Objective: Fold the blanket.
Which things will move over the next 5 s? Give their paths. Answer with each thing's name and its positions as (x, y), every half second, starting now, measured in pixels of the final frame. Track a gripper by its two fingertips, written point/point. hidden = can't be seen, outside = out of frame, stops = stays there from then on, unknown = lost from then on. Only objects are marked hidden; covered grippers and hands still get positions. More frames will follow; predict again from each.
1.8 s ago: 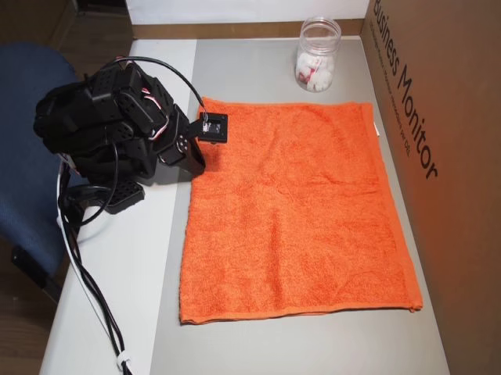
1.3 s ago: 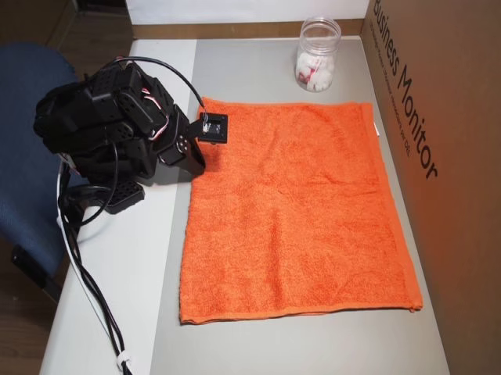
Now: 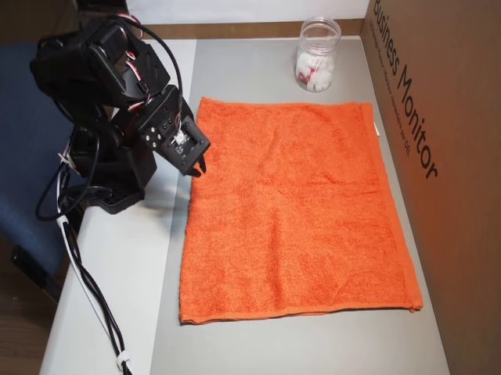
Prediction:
orange towel: (292, 211) (292, 211) (292, 211) (292, 211) (292, 211) (292, 211) (292, 210) (297, 209) (306, 205) (317, 200) (323, 192)
black robot gripper: (199, 176)/(205, 171) (164, 218)/(183, 215) (161, 270)/(184, 268) (168, 290)/(188, 287) (176, 302)/(191, 299) (184, 313)/(194, 310) (189, 305)/(197, 302) (200, 270)/(206, 267) (230, 226)/(236, 219) (281, 181)/(283, 172) (304, 130)/(305, 120)

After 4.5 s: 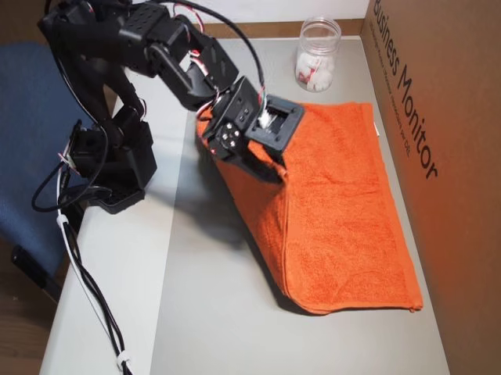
orange towel: (317, 200) (323, 192) (327, 178) (327, 164) (326, 159) (327, 163) (329, 167) (331, 169) stops
black robot gripper: (281, 181)/(283, 172) (304, 130)/(305, 120) (333, 92)/(334, 81) (355, 70)/(355, 59) (356, 54)/(356, 45) (353, 70)/(353, 61) (350, 82)/(351, 74) (347, 92)/(349, 84) (344, 103)/(348, 94) (342, 98)/(353, 94) (335, 89)/(351, 89)

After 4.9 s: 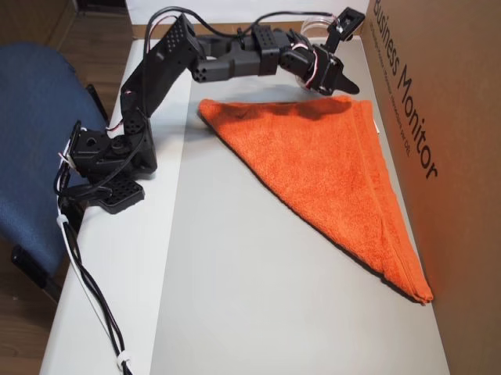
black robot gripper: (341, 91)/(359, 91) (309, 78)/(322, 81) (276, 67)/(286, 71) (238, 68)/(254, 67) (213, 81)/(232, 76) (198, 98)/(218, 90) (194, 112)/(213, 104) (195, 118)/(212, 110) (200, 118)/(215, 106) (200, 121)/(208, 111) (200, 115)/(208, 108)

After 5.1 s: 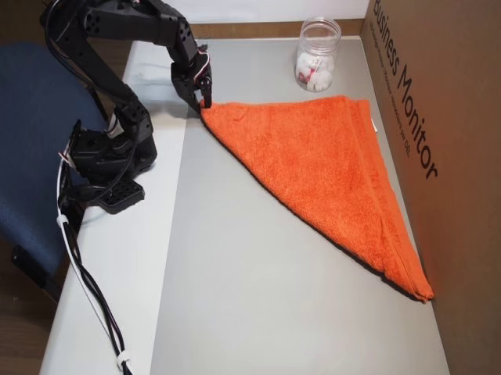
orange towel: (330, 173) (325, 171) (320, 168) (320, 166) (323, 166) (329, 170) (334, 176) (338, 184) (343, 193) stops
black robot gripper: (200, 113)/(208, 107) (192, 104)/(199, 100) (194, 80)/(200, 76) (225, 48)/(230, 45) (255, 29)/(260, 24) (300, 54)/(305, 49) (341, 84)/(345, 79) (363, 136)/(367, 129) (385, 188)/(388, 178) (390, 254)/(395, 243) (388, 287)/(399, 271)

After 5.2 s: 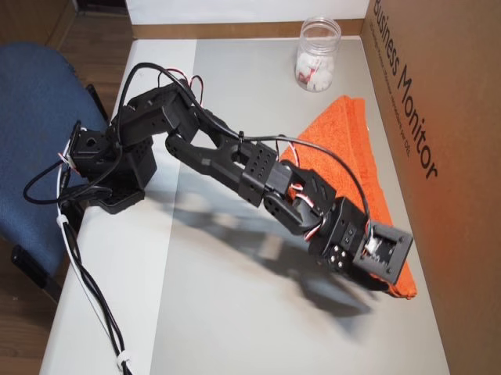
black robot gripper: (388, 288)/(402, 270) (413, 258)/(415, 239) (404, 171)/(405, 161) (376, 128)/(378, 123) (337, 116)/(339, 110) (293, 110)/(295, 105) (249, 105)/(251, 100) (222, 123)/(224, 119) (218, 141)/(220, 138) (215, 159)/(218, 155) (209, 166)/(211, 162)

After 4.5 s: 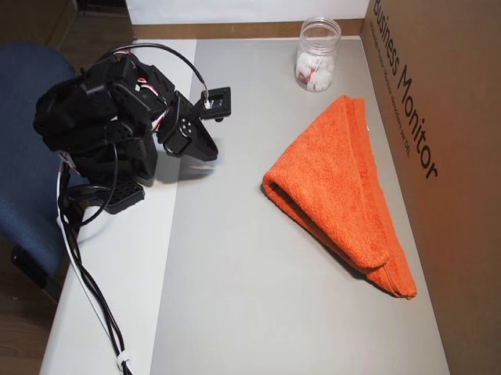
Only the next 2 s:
black robot gripper: (215, 159)/(218, 155) (209, 166)/(211, 162) (202, 173)/(205, 169) stops

